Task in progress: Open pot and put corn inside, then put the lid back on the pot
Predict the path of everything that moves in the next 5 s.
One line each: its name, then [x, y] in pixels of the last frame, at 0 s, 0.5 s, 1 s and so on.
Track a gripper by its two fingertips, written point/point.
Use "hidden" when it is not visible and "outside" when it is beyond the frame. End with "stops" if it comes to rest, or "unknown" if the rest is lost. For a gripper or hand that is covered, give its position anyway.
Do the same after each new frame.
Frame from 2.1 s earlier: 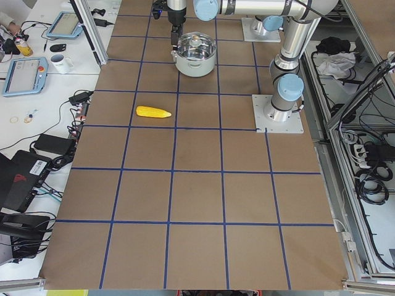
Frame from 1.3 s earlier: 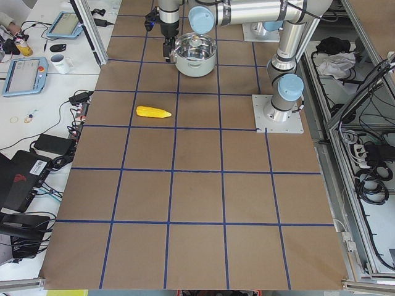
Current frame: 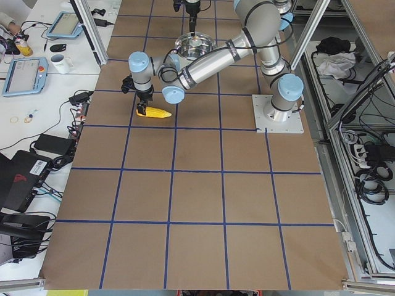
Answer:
yellow corn cob: [152, 112] [152, 112] [153, 109] [153, 107] [157, 93] [167, 63] [182, 36] [190, 40] [198, 47] [198, 51] [194, 54]
glass pot lid: [196, 46] [196, 45] [195, 39] [194, 33] [193, 19] [193, 2] hidden hidden hidden hidden hidden
robot's left gripper: [145, 115]/[151, 102] [146, 121]/[150, 107] [146, 120]/[149, 107] [147, 117]/[149, 110] [150, 100]/[151, 93] [160, 66]/[161, 61] [177, 40]/[177, 35] [190, 45]/[191, 40] [196, 53]/[196, 48] [194, 54]/[195, 47] [188, 47]/[189, 36]
robot's right gripper: [194, 33]/[196, 23] [196, 42]/[197, 32] [196, 42]/[197, 35] [195, 38]/[196, 32] [195, 12]/[196, 7] outside outside stops

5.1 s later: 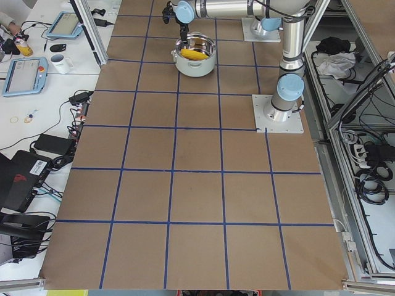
glass pot lid: hidden hidden [195, 26] [195, 35] [194, 40] [194, 44] [194, 45] stops
robot's left gripper: [186, 44]/[187, 33] [170, 40]/[173, 29] [162, 54]/[163, 43] [163, 53]/[164, 42] [169, 56]/[170, 44] [170, 57]/[170, 46] stops
robot's right gripper: outside outside [196, 16]/[197, 11] [195, 30]/[197, 25] [195, 37]/[197, 31] [195, 39]/[197, 33] [195, 39]/[197, 34] stops

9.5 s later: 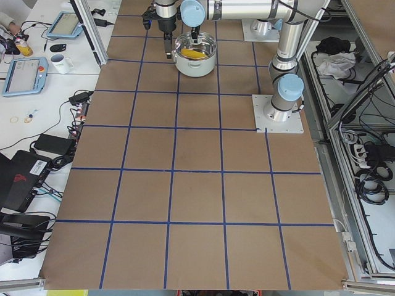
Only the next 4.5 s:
robot's right gripper: [197, 40]/[199, 34] [197, 39]/[199, 33] [197, 39]/[198, 34] [197, 40]/[199, 35] [197, 41]/[199, 35] [198, 41]/[199, 36] [197, 42]/[199, 35] [196, 32]/[199, 22] [195, 0]/outside outside

